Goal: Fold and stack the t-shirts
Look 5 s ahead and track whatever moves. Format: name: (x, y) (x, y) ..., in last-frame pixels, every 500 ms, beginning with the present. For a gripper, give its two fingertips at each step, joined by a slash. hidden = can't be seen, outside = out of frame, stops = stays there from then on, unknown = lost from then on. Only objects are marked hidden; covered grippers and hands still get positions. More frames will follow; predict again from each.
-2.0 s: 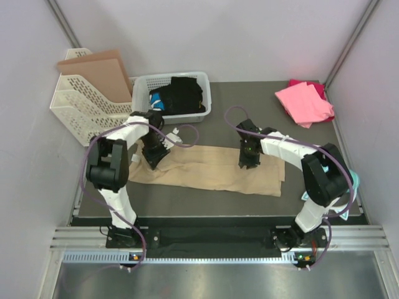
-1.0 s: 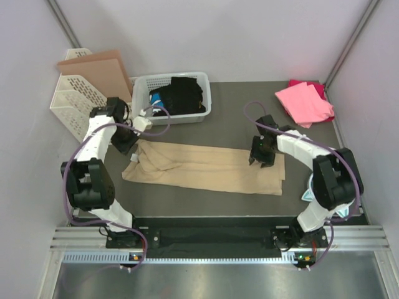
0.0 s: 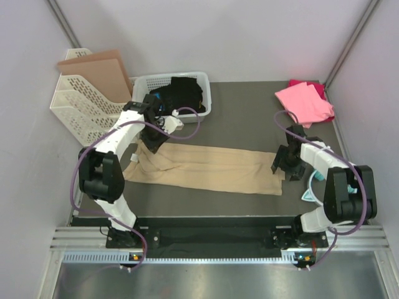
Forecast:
tan t-shirt: (205, 168) (205, 168) (208, 168) (212, 168) (212, 168) (202, 168) (197, 167) stops
robot's left gripper: (154, 151)/(156, 153) (152, 151)/(153, 153) (148, 151)/(149, 153) (146, 150)/(147, 152) (140, 149)/(141, 151) (138, 150)/(139, 152) (134, 154)/(135, 156) (132, 154)/(134, 156) (133, 156)/(134, 158) (132, 156)/(134, 158) (133, 153)/(134, 155)
robot's right gripper: (275, 173)/(290, 179) (275, 175)/(284, 178) (269, 170)/(270, 170) (282, 170)/(282, 170) (282, 163)/(282, 163) (246, 162)/(247, 162) (223, 157)/(223, 157) (207, 162)/(207, 162) (192, 160)/(205, 157) (217, 153)/(231, 153) (241, 166)/(252, 169)

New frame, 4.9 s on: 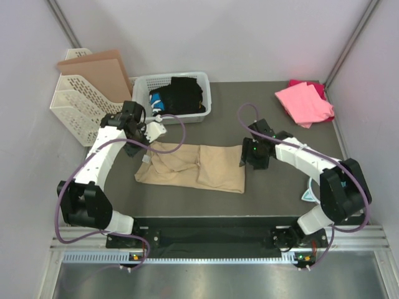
tan t-shirt: (193, 167) (198, 167) (203, 167) (224, 164) (214, 165) (206, 165) (202, 167) (198, 169) stops
robot's left gripper: (133, 153)/(134, 155) (132, 153)/(134, 155) (132, 151)/(134, 154) (126, 147)/(128, 150) (121, 147)/(123, 149) (118, 155)/(121, 157) (116, 157)/(118, 159) (115, 158)/(118, 160) (116, 158)/(118, 161) (117, 158)/(120, 160) (131, 156)/(133, 158)
robot's right gripper: (241, 165)/(253, 168) (238, 171)/(246, 175) (244, 174)/(244, 174) (272, 164)/(272, 164) (235, 152)/(235, 152) (199, 157)/(200, 157) (184, 169)/(184, 169) (168, 179)/(179, 177) (169, 169)/(182, 167) (153, 180)/(168, 177) (199, 148)/(213, 149)

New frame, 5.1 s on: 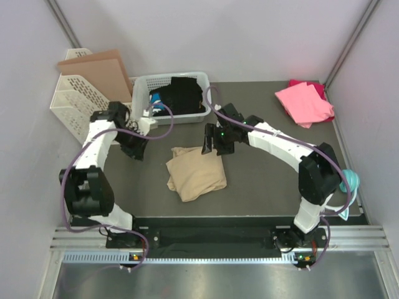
robot's left gripper: (141, 158)/(144, 160) (165, 158)/(169, 160) (166, 163)/(171, 165) (169, 167)/(171, 168) (173, 160)/(173, 160) (170, 145)/(170, 145) (170, 144)/(171, 145) (156, 124)/(168, 133) (204, 160)/(209, 172) (202, 169)/(206, 179) (184, 172)/(187, 183)
robot's right gripper: (203, 153)/(217, 154) (216, 172)/(227, 173) (214, 170)/(225, 171) (214, 170)/(224, 171) (215, 172)/(224, 173) (215, 172)/(224, 173) (214, 172)/(226, 173) (215, 141)/(227, 142) (205, 148)/(213, 149) (207, 148)/(214, 150) (212, 153)/(218, 154)

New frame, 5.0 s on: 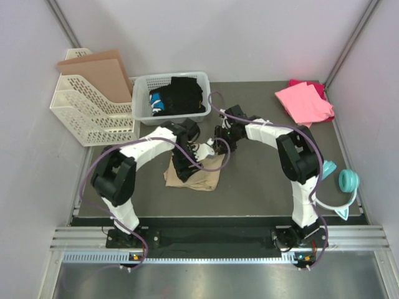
tan t-shirt: (195, 166) (199, 167) (199, 165) (204, 174) (206, 176) (207, 177) (207, 177) (206, 177) (206, 176) (213, 160) (269, 103)
robot's left gripper: (182, 171)/(186, 182) (172, 183)/(175, 194) (167, 166)/(173, 174) (177, 147)/(184, 155) (158, 112)/(168, 123) (180, 158)/(186, 169) (190, 166)/(195, 175) (189, 169)/(194, 178) (188, 169)/(194, 178) (162, 130)/(173, 144) (141, 135)/(154, 149)
robot's right gripper: (213, 154)/(219, 155) (219, 161)/(224, 162) (218, 170)/(224, 170) (205, 199)/(212, 197) (224, 172)/(237, 172) (228, 161)/(238, 166) (225, 160)/(232, 166) (218, 164)/(223, 169) (210, 171)/(212, 173) (214, 158)/(215, 158) (267, 95)/(268, 96)

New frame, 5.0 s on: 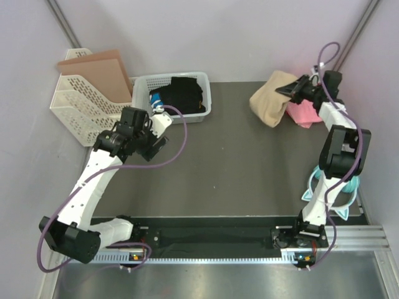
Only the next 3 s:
tan t-shirt: (274, 98) (296, 86) (303, 96) (304, 105) (305, 107) stops
robot's left gripper: (141, 138)/(154, 151) (143, 146)/(155, 159) (144, 150)/(156, 162) (143, 149)/(156, 162) (142, 147)/(158, 162) (142, 145)/(159, 157) (132, 129)/(151, 137)
robot's right gripper: (274, 91)/(275, 92) (296, 77)/(297, 78) (310, 83)/(313, 92) (326, 101)/(337, 119) (303, 67)/(315, 83) (288, 94)/(301, 106) (287, 70)/(302, 81)

